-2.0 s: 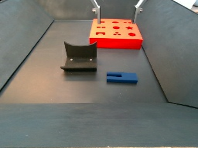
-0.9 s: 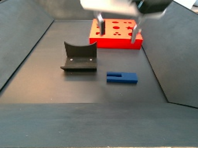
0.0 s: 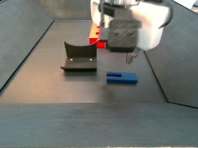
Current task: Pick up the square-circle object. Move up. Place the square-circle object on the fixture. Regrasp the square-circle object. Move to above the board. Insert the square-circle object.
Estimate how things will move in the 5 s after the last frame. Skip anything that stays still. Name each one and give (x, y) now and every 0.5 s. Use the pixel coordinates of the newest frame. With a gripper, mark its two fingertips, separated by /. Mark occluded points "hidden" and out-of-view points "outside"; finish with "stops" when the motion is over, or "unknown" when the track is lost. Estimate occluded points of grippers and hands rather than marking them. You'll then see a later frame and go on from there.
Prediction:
blue square-circle peg: (122, 78) (122, 78) (122, 78) (122, 78) (122, 78) (122, 75) (122, 73) (122, 70) (123, 60) (125, 47) (126, 34)
gripper: (108, 49)/(127, 62) (112, 57)/(123, 71) (115, 59)/(119, 74) (115, 66)/(116, 82) (116, 68)/(116, 84) (115, 72)/(115, 79) (115, 70)/(115, 77) (115, 66)/(115, 73) (116, 57)/(116, 64) (117, 44)/(117, 50) (120, 27)/(120, 33)

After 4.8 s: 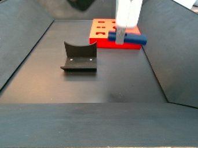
blue square-circle peg: (127, 38) (123, 27) (106, 27) (93, 25) (80, 23) (79, 17) (79, 13) (79, 22) (81, 33) hidden (80, 53)
gripper: (118, 34)/(119, 41) (114, 25)/(116, 31) (97, 26)/(101, 31) (84, 27)/(90, 31) (72, 24)/(82, 27) (71, 19)/(84, 22) (72, 19)/(85, 19) (74, 24)/(86, 24) (76, 43)/(87, 43) (75, 58)/(85, 58) (68, 58)/(90, 58)

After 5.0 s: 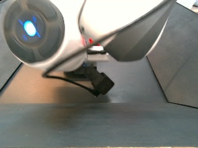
gripper: (68, 58)/(90, 58) (65, 44)/(89, 45) (62, 28)/(88, 28) (64, 5)/(90, 4) (65, 6)/(90, 4) (65, 7)/(91, 4) (65, 6)/(92, 4) (64, 4)/(92, 3) (64, 4)/(92, 3) (68, 24)/(93, 22) (70, 41)/(93, 39)

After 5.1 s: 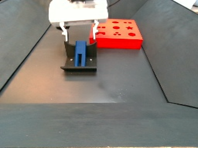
blue square-circle peg: (80, 53) (81, 53) (80, 44) (79, 28) (78, 12) (77, 0) hidden hidden hidden hidden hidden
gripper: (70, 43)/(93, 41) (75, 52)/(89, 51) (76, 44)/(86, 43) (74, 28)/(86, 27) (72, 6)/(86, 4) outside outside outside outside outside outside

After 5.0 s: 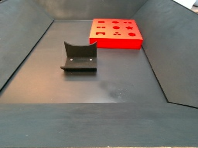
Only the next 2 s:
blue square-circle peg: hidden (121, 0) (127, 8) (128, 10) (129, 12)
gripper: outside outside (122, 7)/(130, 7) (125, 9)/(132, 9) (125, 11)/(132, 11)

